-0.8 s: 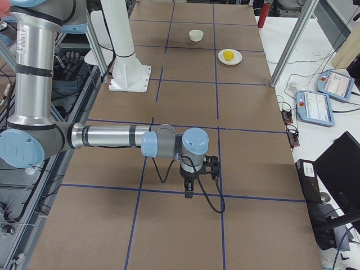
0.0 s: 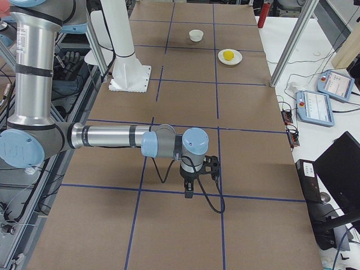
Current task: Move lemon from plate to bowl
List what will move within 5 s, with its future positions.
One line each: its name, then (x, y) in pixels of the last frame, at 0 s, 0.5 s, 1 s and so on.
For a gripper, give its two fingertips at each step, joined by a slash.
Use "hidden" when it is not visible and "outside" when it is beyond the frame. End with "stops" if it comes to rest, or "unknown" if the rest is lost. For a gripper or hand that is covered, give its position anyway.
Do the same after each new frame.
yellow lemon: (228, 55) (228, 55) (228, 55) (228, 55) (228, 55) (228, 55) (228, 55) (228, 55) (229, 55) (229, 47) (227, 34)
right gripper: outside outside outside (232, 25)/(232, 20) (230, 37)/(231, 33) (228, 49)/(229, 44) (227, 53)/(229, 48) (225, 57)/(228, 53) (226, 58)/(228, 54) (225, 50)/(228, 46) (223, 37)/(225, 34)

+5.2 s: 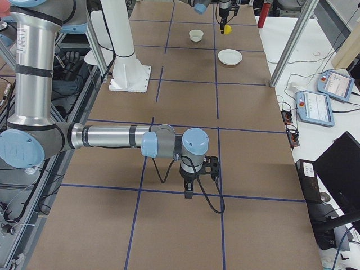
yellow lemon: (226, 29) (214, 25) (202, 21) (197, 24) (196, 29) (195, 31) stops
right gripper: (222, 33)/(224, 30) (211, 29)/(212, 26) (200, 25)/(201, 22) (195, 28)/(195, 24) (195, 33)/(195, 29) (195, 34)/(195, 30) (194, 35)/(194, 31) outside outside outside outside

